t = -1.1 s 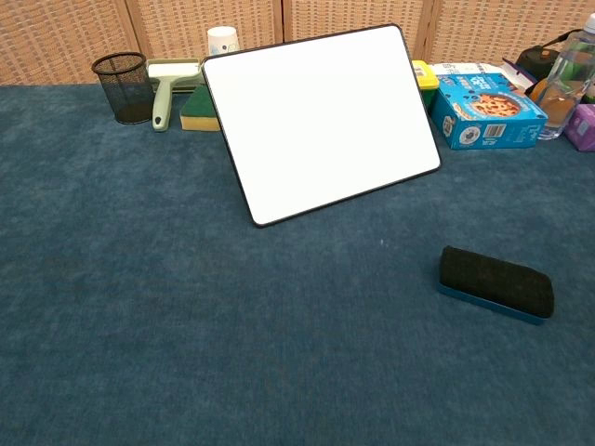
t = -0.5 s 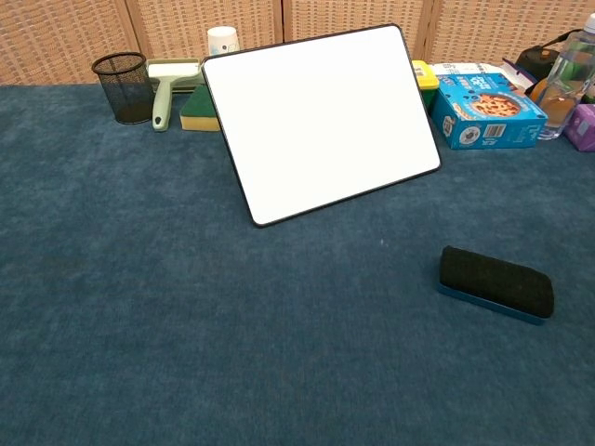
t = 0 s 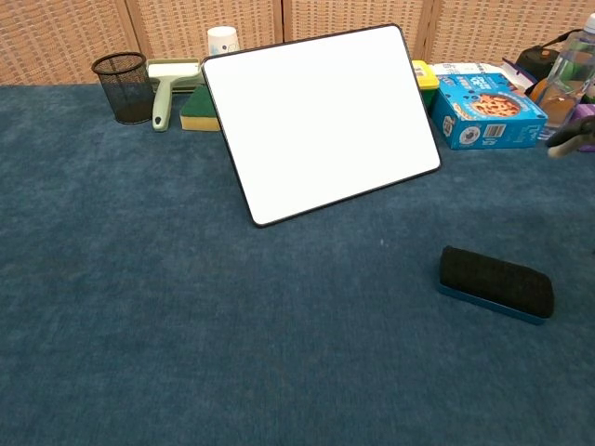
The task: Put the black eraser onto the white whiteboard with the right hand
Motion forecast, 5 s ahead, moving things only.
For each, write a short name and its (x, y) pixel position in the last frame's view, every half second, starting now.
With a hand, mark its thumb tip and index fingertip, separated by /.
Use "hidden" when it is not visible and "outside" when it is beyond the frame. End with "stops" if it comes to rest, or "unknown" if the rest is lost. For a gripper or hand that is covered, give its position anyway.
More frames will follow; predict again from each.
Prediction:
black eraser with blue base: (496, 284) (496, 284) (496, 284) (493, 264) (487, 225) (457, 114) (378, 76) (365, 83) (364, 98) (361, 114) (363, 120)
right robot hand: (593, 252)/(547, 144) (524, 291)/(485, 198) (504, 306)/(471, 221) (499, 289)/(475, 217) (491, 249)/(482, 195) (457, 137)/(462, 87) (376, 98)/(382, 54) (364, 104)/(369, 62) (364, 119)/(370, 78) (357, 136)/(367, 96) (361, 142)/(368, 102)

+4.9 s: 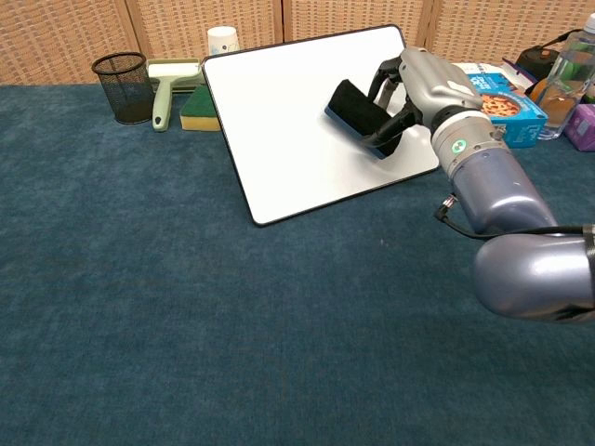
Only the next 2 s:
black eraser with blue base: (363, 119) (360, 125) (367, 129) stops
right robot hand: (362, 141)/(369, 101) (358, 146)/(365, 106) (371, 137)/(383, 55) (400, 121)/(412, 15) outside

